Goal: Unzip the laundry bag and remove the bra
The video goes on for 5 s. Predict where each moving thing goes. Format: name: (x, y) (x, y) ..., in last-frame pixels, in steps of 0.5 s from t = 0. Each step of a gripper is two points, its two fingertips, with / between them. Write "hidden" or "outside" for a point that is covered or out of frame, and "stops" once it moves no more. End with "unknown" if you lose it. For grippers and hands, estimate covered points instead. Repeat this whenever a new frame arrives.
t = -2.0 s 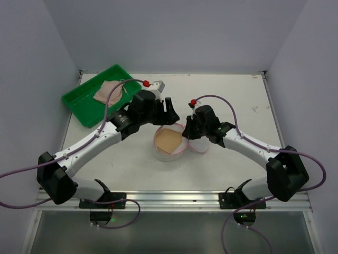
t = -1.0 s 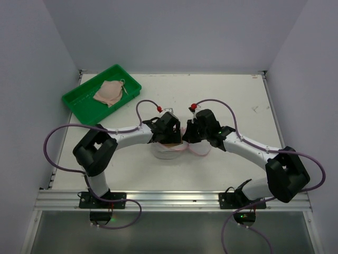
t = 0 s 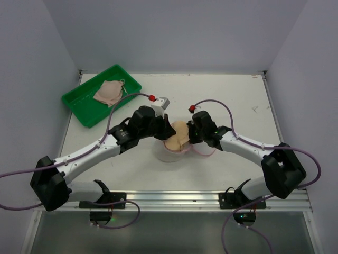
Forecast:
beige bra: (177, 137) (170, 105) (104, 56) (81, 91) (93, 103) (99, 88) (95, 100) stops
robot's left gripper: (175, 131)/(175, 131) (159, 89)/(159, 89) (83, 41)/(83, 41) (65, 75)/(65, 75) (84, 96)/(84, 96) (90, 74)/(90, 74) (87, 98)/(87, 98) (76, 107)/(89, 96) (86, 97)/(101, 86) (139, 122)/(154, 119) (146, 143)/(157, 140)
robot's right gripper: (187, 138)/(187, 138) (188, 139)/(188, 139) (188, 140)/(188, 140) (186, 141)/(186, 141) (185, 141)/(185, 141) (185, 141)/(185, 141) (185, 141)/(185, 141) (184, 139)/(184, 139) (177, 136)/(189, 134) (184, 124)/(201, 124) (207, 136)/(221, 145)

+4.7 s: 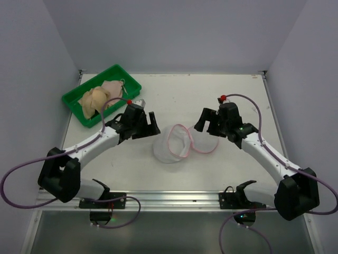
white mesh laundry bag with pink zipper: (183, 142) (182, 141) (179, 140) (177, 142) (175, 144) (173, 144) (172, 142) (170, 137) (163, 137) (159, 140) (154, 142)
robot's left gripper: (145, 134)/(159, 132) (148, 142)/(156, 140) (148, 140)/(155, 139) (143, 143)/(150, 141) (140, 144)/(147, 142) (139, 145)/(146, 143) (139, 145)/(145, 143) (143, 142)/(145, 141) (148, 141)/(149, 140) (149, 141)/(150, 141) (144, 146)/(147, 145)
robot's right gripper: (195, 127)/(211, 131) (206, 138)/(218, 147) (200, 138)/(210, 147) (199, 140)/(208, 148) (202, 144)/(212, 152) (199, 145)/(208, 151) (204, 147)/(204, 147) (196, 127)/(196, 127) (168, 138)/(168, 138) (153, 152)/(153, 152) (155, 157)/(155, 157)

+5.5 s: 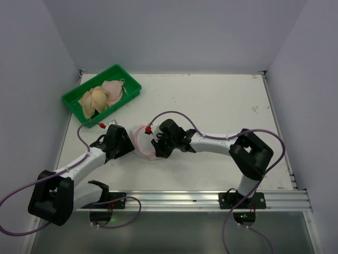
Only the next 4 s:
white mesh laundry bag with pink zipper: (148, 142) (153, 144) (160, 147) (165, 146) (167, 143) (166, 140) stops
robot's left gripper: (123, 152)/(133, 147) (132, 147)/(135, 146) (147, 148)/(149, 147) (140, 150)/(149, 146) (125, 136)/(138, 129) (115, 131)/(131, 124) (81, 115)/(102, 106) (46, 140)/(68, 129) (52, 148)/(72, 138)
robot's right gripper: (157, 155)/(157, 155) (151, 154)/(151, 154) (153, 157)/(154, 157) (158, 156)/(160, 154) (153, 149)/(160, 142) (159, 131)/(172, 123) (232, 94)/(253, 96) (256, 121)/(279, 121) (255, 130)/(277, 130)

